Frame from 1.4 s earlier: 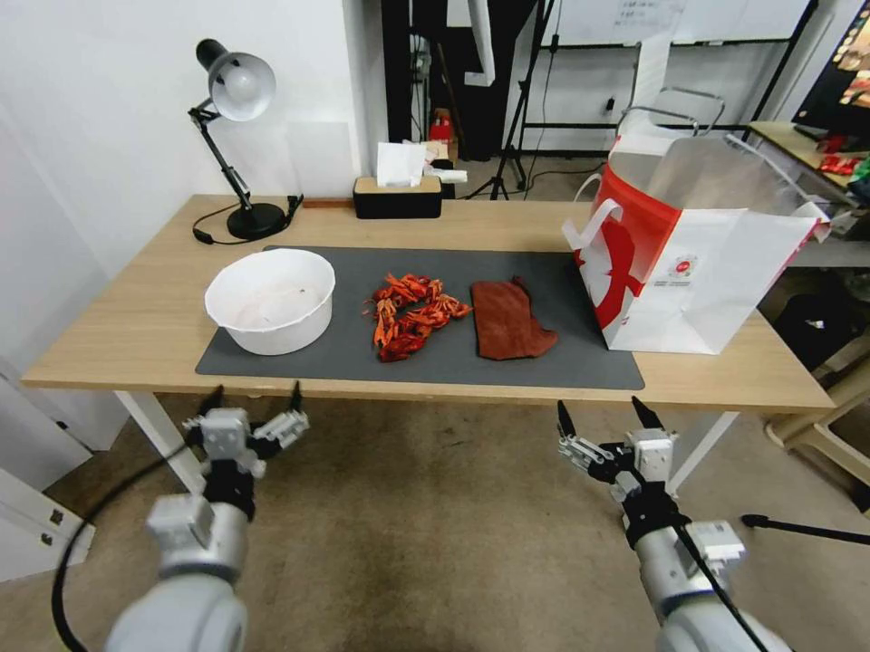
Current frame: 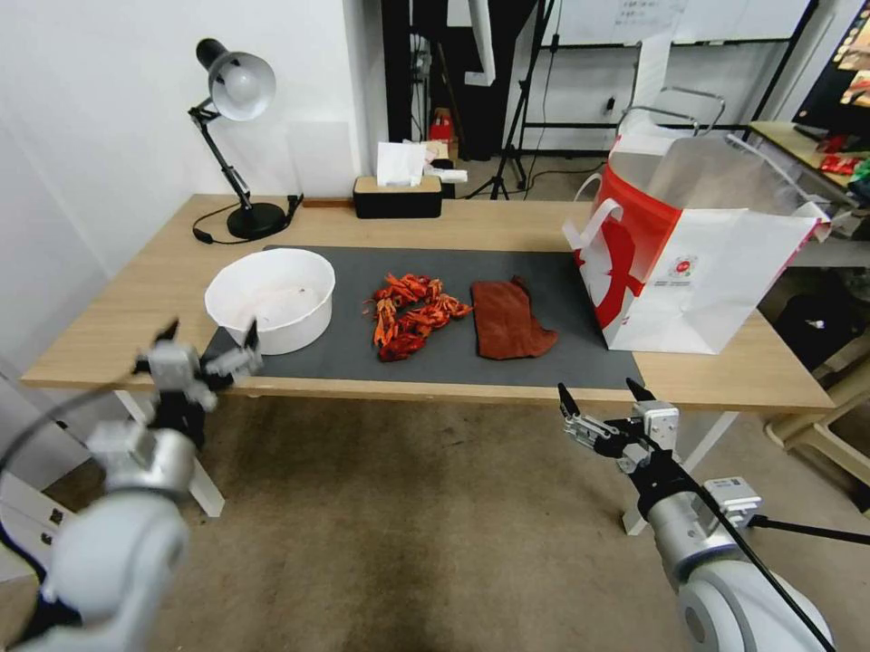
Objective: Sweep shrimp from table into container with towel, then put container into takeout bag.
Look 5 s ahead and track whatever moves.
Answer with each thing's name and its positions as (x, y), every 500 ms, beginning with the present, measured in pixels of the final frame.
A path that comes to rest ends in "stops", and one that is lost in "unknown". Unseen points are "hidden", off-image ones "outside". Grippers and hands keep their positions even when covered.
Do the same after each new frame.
white round container: (270, 300) (270, 300) (270, 300) (270, 300) (270, 300) (272, 299) (273, 296) (273, 292) (302, 295) (356, 417) (359, 505)
robot's left gripper: (214, 333) (262, 253) (267, 299) (255, 317) (264, 323) (256, 329) (256, 337) (254, 340) (279, 361) (318, 486) (297, 536)
robot's right gripper: (600, 391) (595, 396) (596, 403) (599, 407) stops

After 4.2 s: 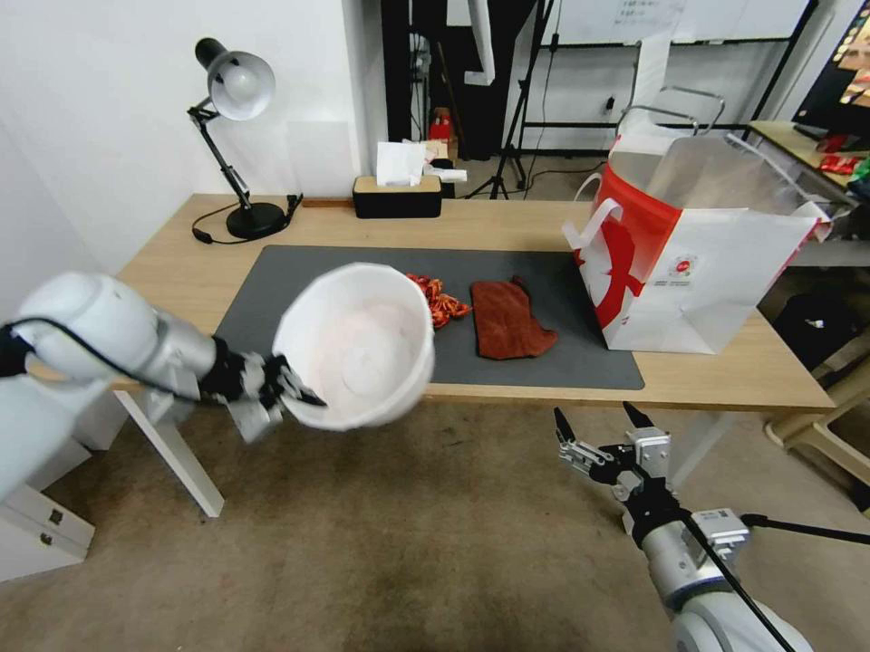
white round container: (353, 346) (357, 465) (359, 492) (373, 454) (384, 436) stops
reddish-brown towel: (510, 321) (510, 321) (510, 321) (510, 321) (510, 321) (510, 321) (510, 321) (507, 321) (505, 320) (501, 307) (484, 253)
robot's left gripper: (310, 400) (308, 523) (295, 531) (330, 482) (340, 464) (338, 468) stops
robot's right gripper: (596, 415) (599, 417) (601, 413) (594, 403) (561, 366) (526, 310) (504, 298) (510, 310) (504, 316) (506, 319) (489, 239)

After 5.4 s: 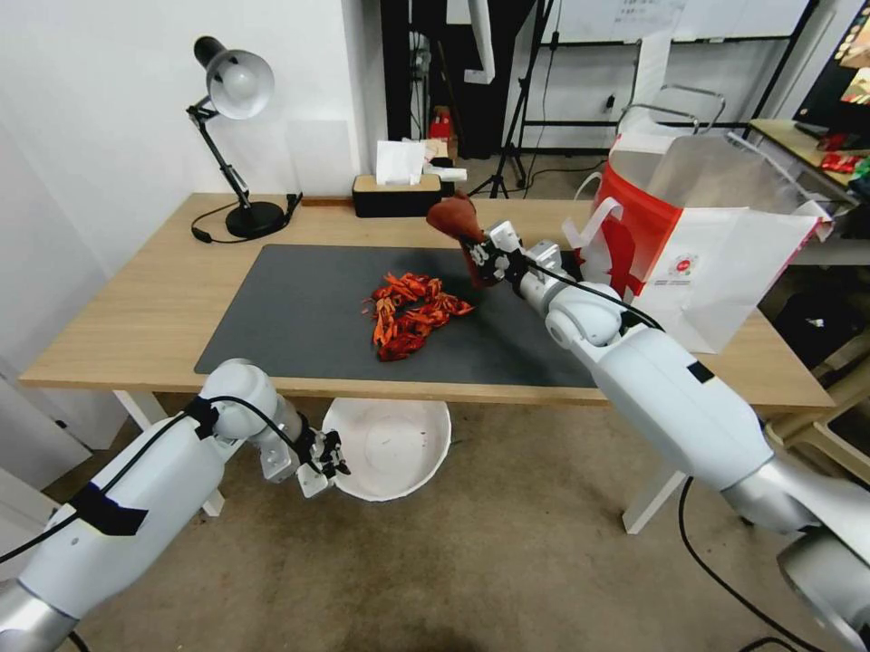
white round container: (386, 440) (378, 447) (377, 449) (377, 448) (379, 441) (385, 433) (390, 431) (393, 429) stops
reddish-brown towel: (466, 239) (456, 268) (451, 278) (451, 281) (450, 288) (448, 303) (451, 317) (450, 325) (447, 332) (447, 341) (448, 353)
pile of red shrimp: (413, 315) (413, 315) (413, 315) (413, 315) (410, 316) (405, 321) (400, 326) (396, 330) (394, 335) (394, 340) (393, 346)
robot's left gripper: (341, 469) (321, 468) (326, 466) (323, 468) (328, 463) (333, 454) (338, 454) (342, 453) (343, 452) stops
robot's right gripper: (471, 239) (464, 267) (458, 276) (457, 276) (454, 282) (454, 303) (454, 320) (449, 327) (446, 335) (448, 343) (450, 357)

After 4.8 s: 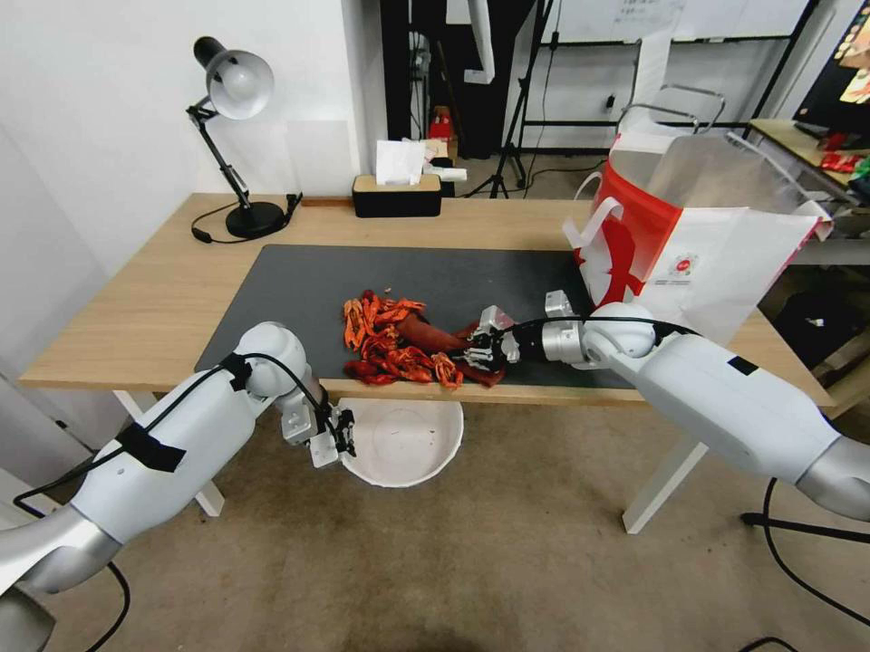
white round container: (398, 427) (397, 425) (398, 425) (398, 425) (398, 425) (396, 425) (384, 426) (374, 426) (370, 425) stops
reddish-brown towel: (449, 348) (446, 360) (442, 371) (439, 380) (442, 401) (442, 402) (421, 321) (406, 259) (419, 274) (399, 283) (389, 298)
pile of red shrimp: (393, 344) (393, 351) (392, 360) (386, 369) (387, 380) (386, 383) (382, 384) (377, 384) (374, 384) stops
robot's left gripper: (348, 449) (346, 448) (348, 447) (347, 447) (347, 447) (345, 448) (336, 450) (324, 451) (318, 448) stops
robot's right gripper: (450, 350) (448, 364) (443, 376) (443, 387) (446, 408) (445, 407) (417, 297) (417, 260) (420, 273) (402, 286) (394, 307)

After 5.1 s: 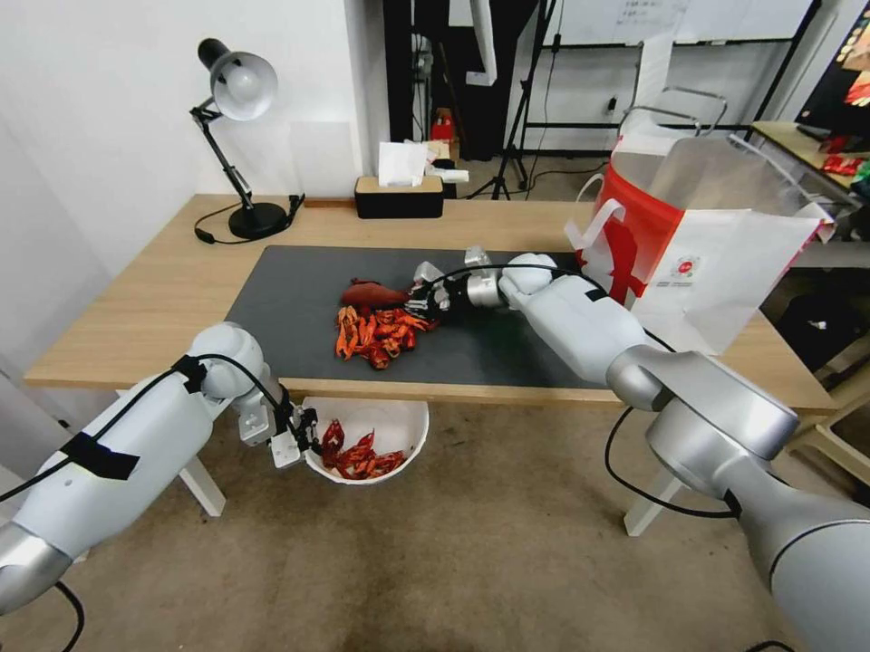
white round container: (364, 422) (364, 421) (365, 421) (362, 421) (362, 421) (361, 419) (359, 419) (353, 419) (345, 421) (329, 421) (311, 420)
reddish-brown towel: (387, 302) (401, 315) (398, 330) (393, 341) (388, 352) (382, 362) (378, 373) (377, 385) (372, 379) (368, 326) (375, 288)
pile of red shrimp: (371, 390) (370, 394) (366, 401) (360, 407) (355, 415) (352, 425) (350, 429) (345, 430) (339, 431) (327, 430) (314, 428)
robot's left gripper: (313, 448) (313, 443) (313, 443) (310, 443) (309, 442) (308, 441) (306, 437) (304, 437) (293, 445) (275, 451) (261, 450)
robot's right gripper: (396, 309) (410, 325) (407, 342) (400, 353) (394, 362) (387, 372) (384, 386) (387, 409) (379, 388) (371, 268) (380, 287)

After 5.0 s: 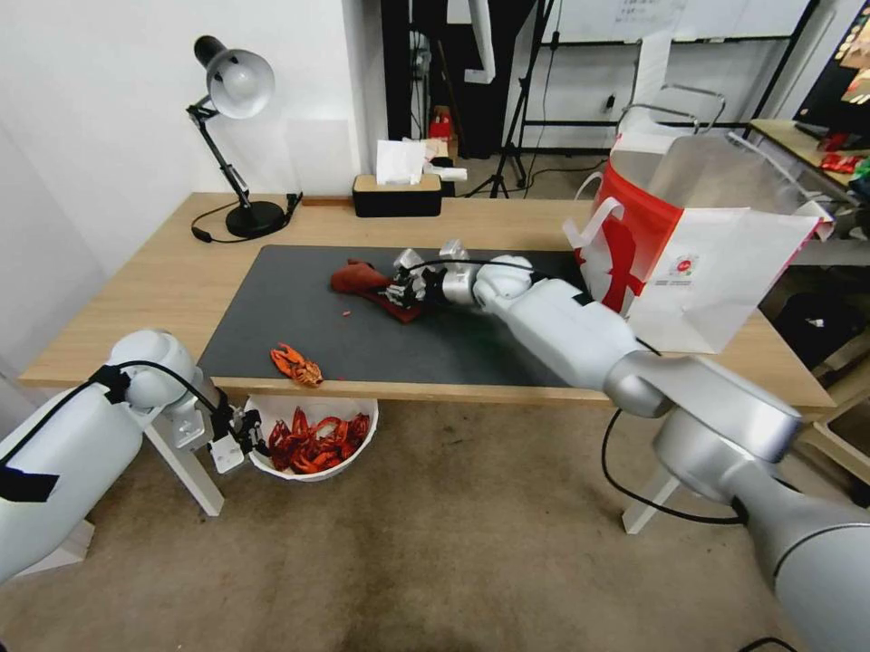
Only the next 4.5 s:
reddish-brown towel: (375, 288) (339, 310) (316, 337) (316, 352) (329, 373) (320, 398) (318, 395) (344, 302) (445, 299) (497, 304)
pile of red shrimp: (314, 428) (313, 428) (312, 429) (311, 433) (313, 441) (311, 440) (312, 441) (313, 444) (316, 450) (317, 452)
robot's right gripper: (380, 287) (346, 319) (324, 348) (325, 367) (341, 380) (324, 405) (319, 396) (347, 269) (476, 292) (505, 298)

